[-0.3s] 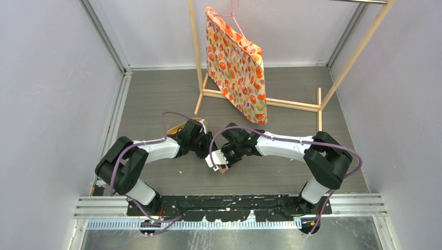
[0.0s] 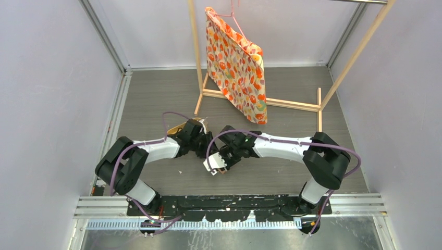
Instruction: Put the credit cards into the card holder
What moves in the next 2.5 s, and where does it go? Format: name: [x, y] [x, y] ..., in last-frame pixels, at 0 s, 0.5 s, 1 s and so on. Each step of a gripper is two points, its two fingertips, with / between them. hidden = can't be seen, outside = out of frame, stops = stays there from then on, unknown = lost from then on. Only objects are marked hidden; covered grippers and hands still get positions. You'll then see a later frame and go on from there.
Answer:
robot's left gripper: [216, 157]/[221, 155] [217, 157]/[221, 156] [215, 160]/[222, 158] [200, 127]/[215, 133] [186, 129]/[201, 139] unknown
robot's right gripper: [226, 164]/[224, 160] [227, 164]/[224, 161] [239, 165]/[235, 157] [275, 149]/[278, 130] [289, 121]/[308, 114] unknown

